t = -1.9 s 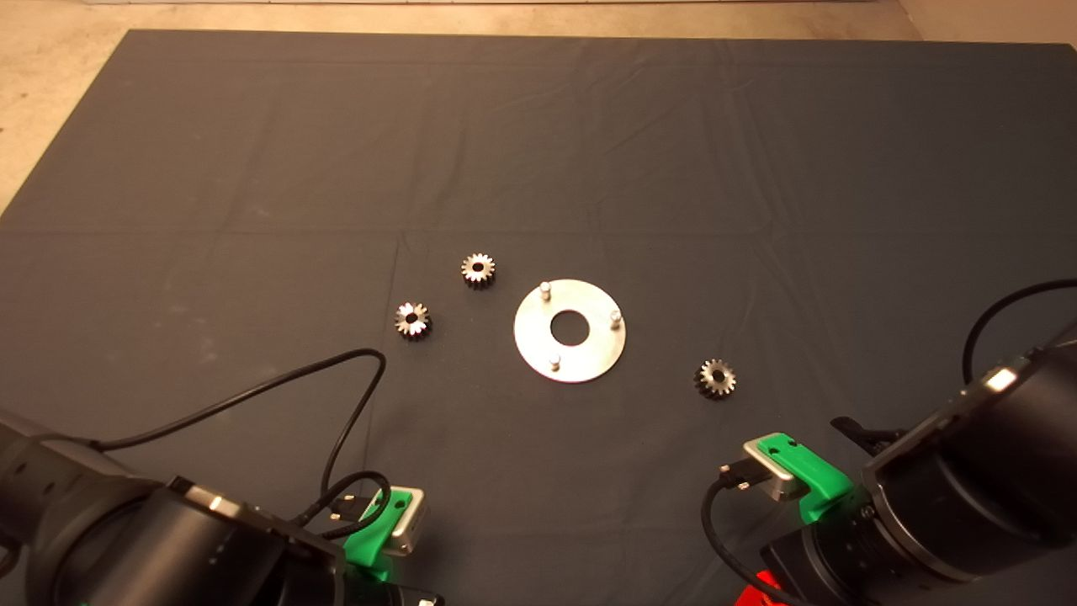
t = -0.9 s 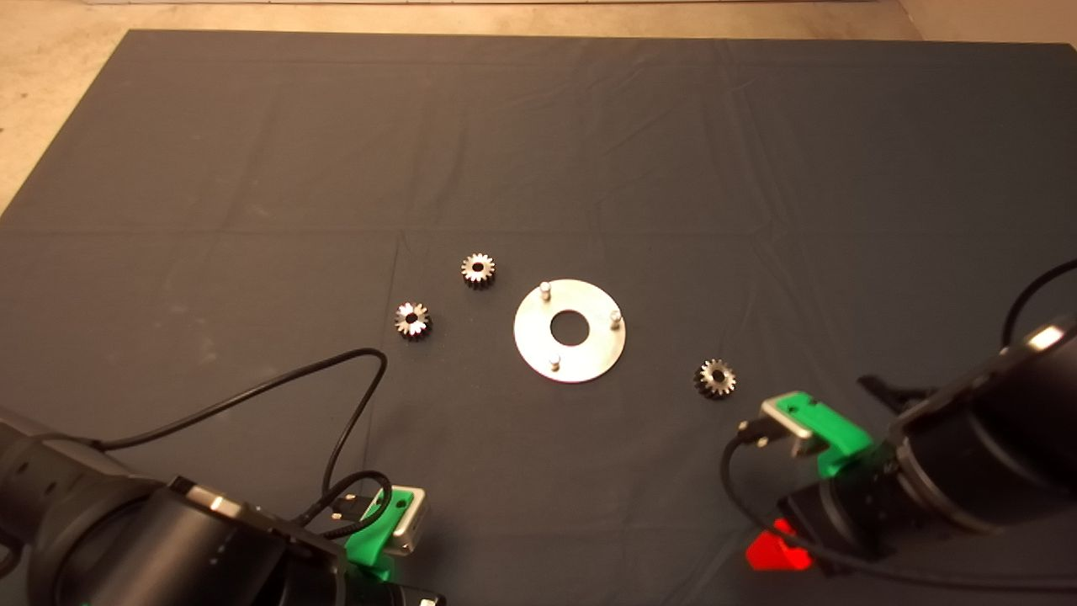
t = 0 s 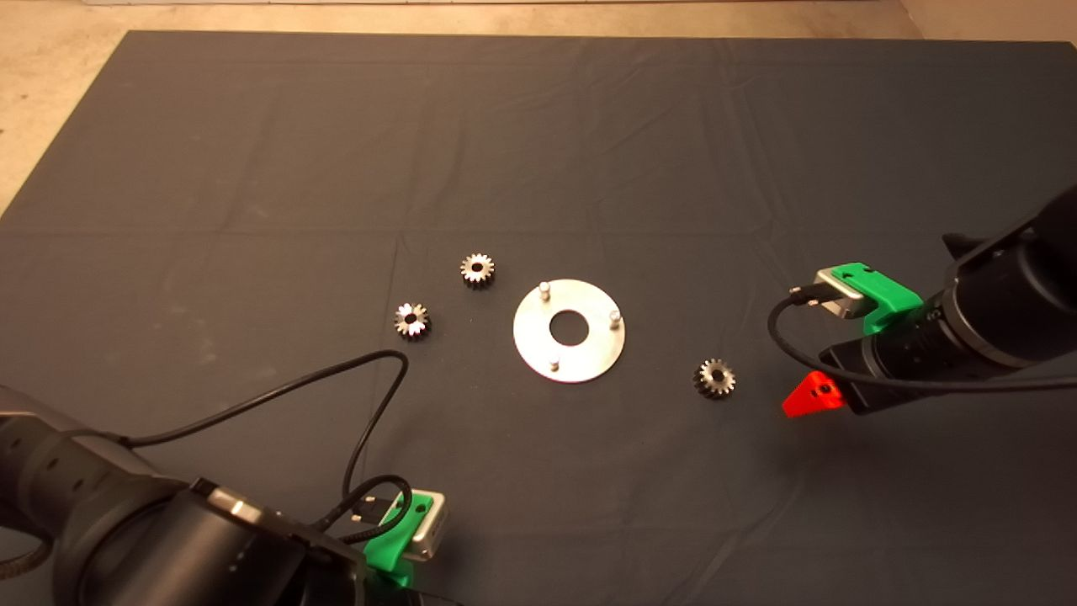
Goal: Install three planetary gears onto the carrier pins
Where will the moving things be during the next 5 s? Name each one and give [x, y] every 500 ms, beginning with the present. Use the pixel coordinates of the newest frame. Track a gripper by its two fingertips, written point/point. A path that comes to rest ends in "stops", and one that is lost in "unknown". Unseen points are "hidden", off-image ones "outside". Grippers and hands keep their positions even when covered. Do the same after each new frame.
robot's left gripper: outside outside outside outside [403, 595]/outside [403, 574]/[487, 596] stops
robot's right gripper: [793, 410]/[867, 392] [755, 415]/[823, 392] [723, 395]/[788, 374] [706, 400]/[769, 379] [704, 384]/[765, 364] [702, 391]/[763, 371] [699, 401]/[753, 382] [694, 386]/[740, 371] [698, 382]/[732, 371] stops

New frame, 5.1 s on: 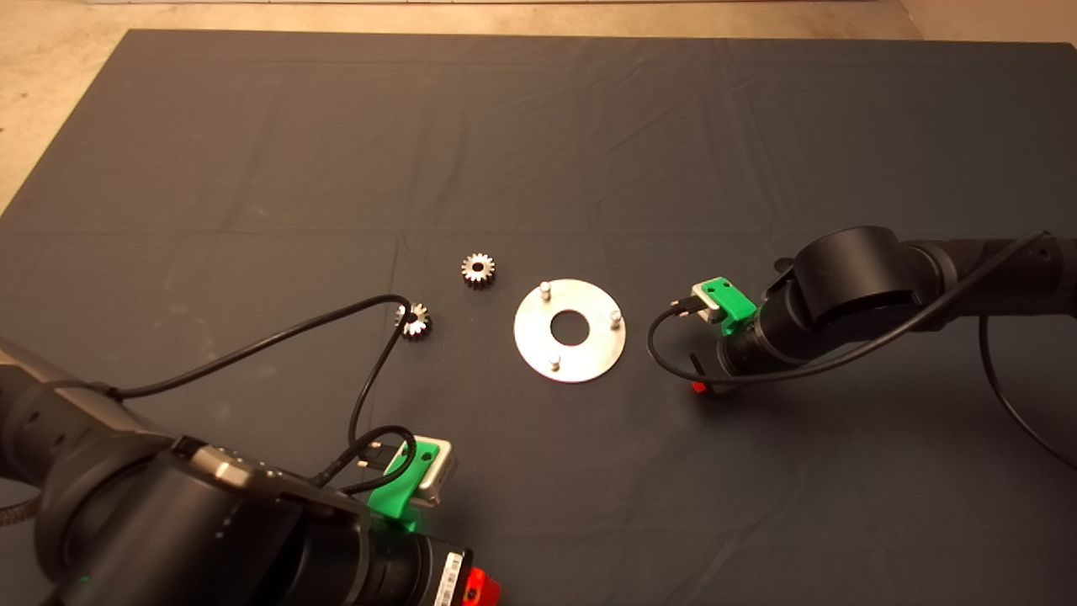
small steel gear: [715, 377] [715, 380] [699, 378] [668, 362] [647, 341] [626, 320] [616, 312] stops
robot's right gripper: [700, 386]/[728, 377] [699, 389]/[726, 380] [690, 399]/[715, 389] [620, 347]/[645, 335] [600, 326]/[625, 314] [603, 316]/[627, 304] [603, 323]/[628, 312] stops

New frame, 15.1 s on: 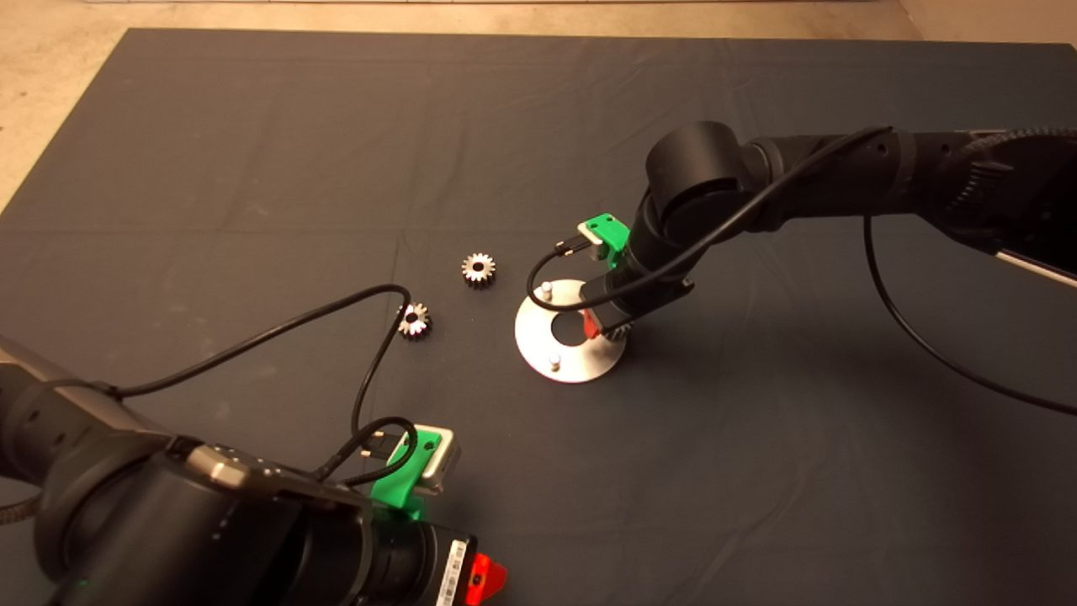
robot's left gripper: [409, 554]/[492, 574] [410, 553]/[492, 574] [404, 518]/[485, 545] [394, 451]/[469, 482] [379, 355]/[449, 384] [371, 338]/[437, 367] [360, 327]/[424, 355] [348, 313]/[411, 336] [356, 313]/[420, 332] [371, 309]/[431, 324] [383, 308]/[435, 322]
robot's right gripper: [593, 336]/[637, 316] [697, 434]/[743, 405] [796, 496]/[846, 473] [788, 504]/[835, 478] [788, 477]/[835, 451] stops

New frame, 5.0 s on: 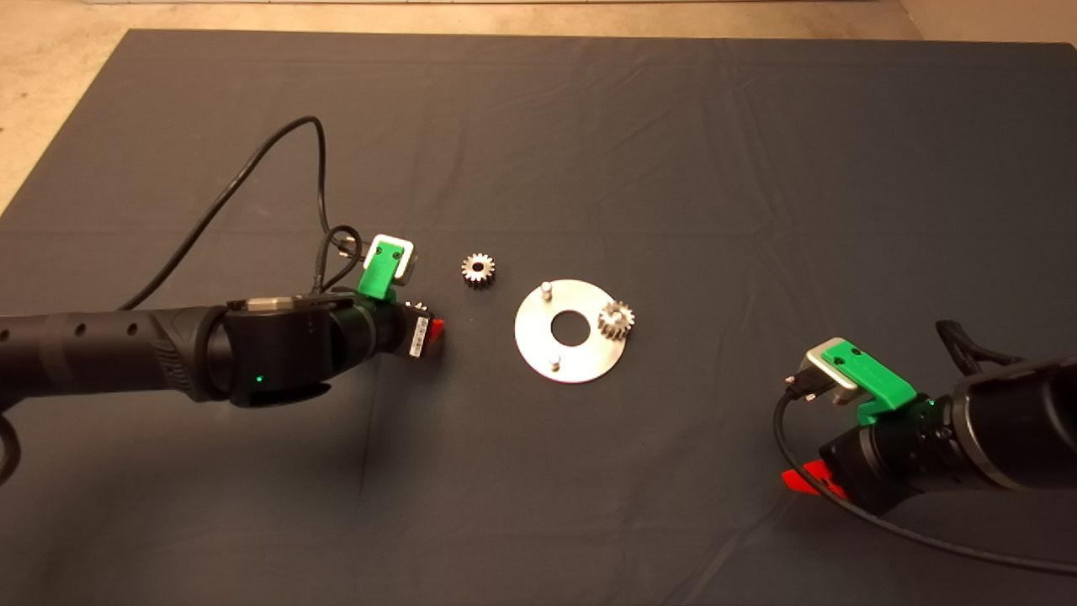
small steel gear: [412, 320] [412, 320] [412, 320] [412, 320] [412, 320] [412, 320] [412, 320] [415, 320] [417, 322] [427, 339] [444, 370]
robot's left gripper: [383, 308]/[435, 322] [386, 309]/[435, 321] [389, 309]/[433, 320] [389, 310]/[433, 321] [390, 312]/[434, 324] [397, 312]/[438, 323] [402, 317]/[434, 326] [404, 318]/[431, 325] [406, 318]/[429, 324] [413, 332]/[435, 339] [454, 382]/[475, 394]

